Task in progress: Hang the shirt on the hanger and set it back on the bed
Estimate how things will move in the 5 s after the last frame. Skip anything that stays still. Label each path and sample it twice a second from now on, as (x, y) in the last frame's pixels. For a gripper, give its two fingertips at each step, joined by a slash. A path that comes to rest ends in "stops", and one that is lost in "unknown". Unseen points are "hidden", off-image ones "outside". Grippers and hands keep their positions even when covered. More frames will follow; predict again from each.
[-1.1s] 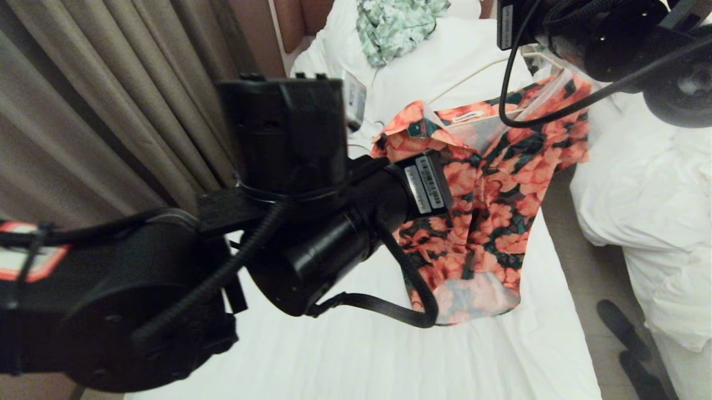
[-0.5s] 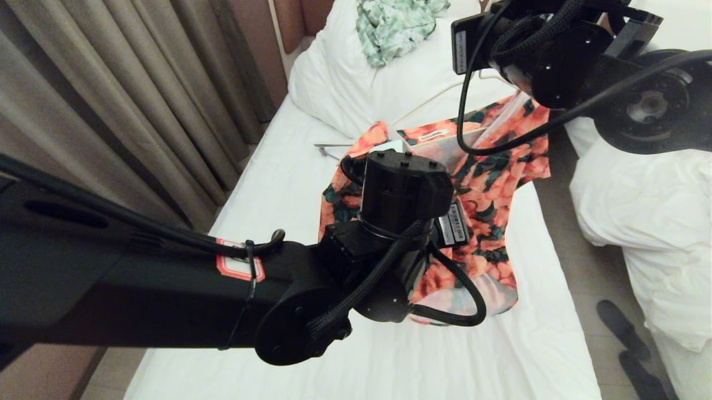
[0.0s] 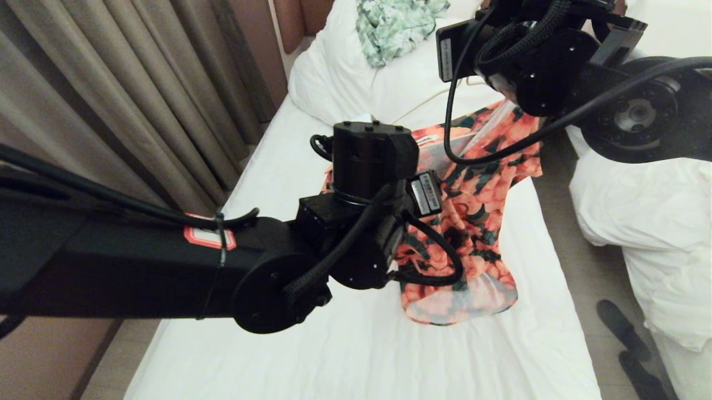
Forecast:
orange floral shirt: (436, 207) (425, 211) (423, 211) (423, 211) (431, 205) (439, 199) (452, 198) (470, 212) (454, 231) (443, 268) (444, 268)
thin peach hanger: (452, 119) (438, 122) (436, 123) (436, 123) (439, 122) (443, 121) (446, 122) (445, 129) (434, 147) (418, 210) (451, 278)
robot's left gripper: (385, 190)/(435, 177) (359, 171)/(416, 151) (369, 168)/(403, 155) (385, 163)/(386, 162) (332, 135)/(334, 134) (313, 137)/(315, 136) (342, 167)/(350, 165) (294, 168)/(328, 164) (248, 140)/(248, 140) (242, 133)/(243, 133) (264, 139)/(265, 139)
robot's right gripper: (460, 32)/(461, 32) (447, 32)/(448, 32) (445, 33)/(446, 32) (447, 31)/(449, 31) (495, 25)/(496, 25) (507, 26)/(508, 25) (488, 40)/(489, 40) (479, 53)/(481, 52) (468, 80)/(469, 80) (450, 169)/(451, 170) (469, 220)/(469, 220)

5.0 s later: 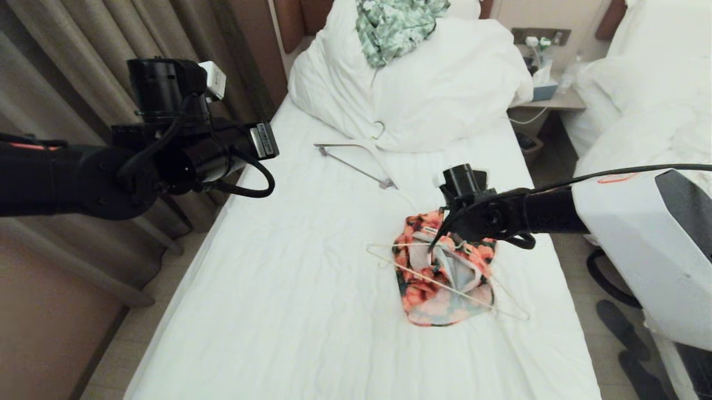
thin peach hanger: (451, 278) (462, 285) (467, 290) stops
robot's left gripper: (264, 139)/(265, 139) (269, 130)/(270, 130) (255, 116)/(256, 116) (186, 110)/(187, 110) outside outside outside outside outside outside outside
robot's right gripper: (469, 220)/(469, 220) (470, 236)/(487, 237) (494, 247)/(495, 247) (537, 230)/(538, 230) outside outside outside outside outside outside outside

